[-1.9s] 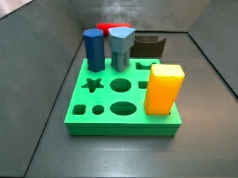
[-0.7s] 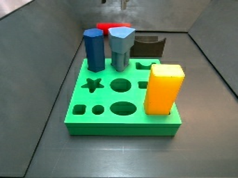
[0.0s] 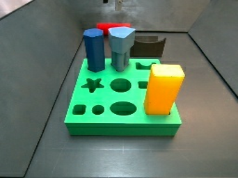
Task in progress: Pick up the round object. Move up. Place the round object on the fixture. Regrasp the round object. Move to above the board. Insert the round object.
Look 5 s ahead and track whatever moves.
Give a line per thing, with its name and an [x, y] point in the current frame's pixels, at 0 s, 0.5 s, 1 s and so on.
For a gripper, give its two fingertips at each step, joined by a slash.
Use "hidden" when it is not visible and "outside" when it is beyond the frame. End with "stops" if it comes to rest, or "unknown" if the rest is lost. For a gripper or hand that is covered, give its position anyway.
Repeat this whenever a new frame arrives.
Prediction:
red cylinder: [113, 29] [113, 29] [113, 29] [113, 29] [113, 29] [113, 31] [113, 33] [113, 35] [113, 34] [113, 32] [113, 24]
gripper: [118, 10]/[107, 4] [117, 10]/[110, 4] [117, 20]/[113, 14] [115, 27]/[112, 21] [116, 33]/[114, 26] [116, 36]/[114, 30] [116, 42]/[114, 35] [116, 41]/[115, 37] [114, 41]/[113, 38] [114, 41]/[113, 38] [114, 31]/[113, 28]

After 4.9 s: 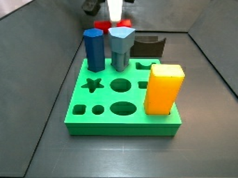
red cylinder: [113, 26] [113, 15] [112, 1] hidden hidden [133, 7] [139, 4] [147, 0] [152, 0] [150, 8] [149, 26]
gripper: [114, 33]/[113, 30] [115, 23]/[113, 20] [114, 8]/[113, 6] outside [129, 9]/[123, 7] [142, 17]/[132, 15] [146, 12]/[135, 13] [158, 5]/[146, 7] [158, 5]/[146, 6] [156, 18]/[145, 18] [153, 39]/[143, 39]

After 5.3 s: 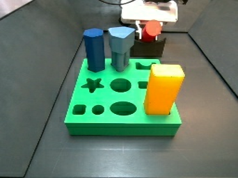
gripper: [154, 42]/[144, 41] [158, 42]/[140, 42] [163, 31]/[140, 30] [167, 13]/[142, 12] outside outside outside outside outside outside outside

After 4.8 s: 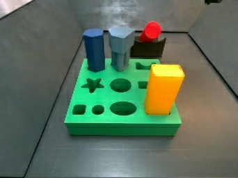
red cylinder: [149, 35] [149, 35] [149, 35] [149, 35] [149, 35] [149, 35] [149, 35] [149, 34] [149, 32] [150, 26] [153, 15]
gripper: outside outside outside outside outside outside outside [164, 19]/[139, 18] [162, 34]/[138, 34] [156, 33]/[146, 33] [161, 16]/[149, 16]

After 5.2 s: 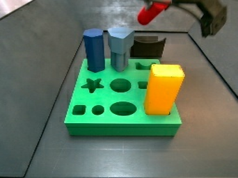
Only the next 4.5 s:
red cylinder: [154, 9] [157, 0] [154, 0] [142, 0] [126, 0] [123, 0] [122, 0] [122, 25] [122, 41] [123, 55]
gripper: [162, 9]/[150, 9] outside outside outside outside outside outside [137, 6]/[114, 4] [136, 38]/[117, 36] [136, 45]/[117, 43]

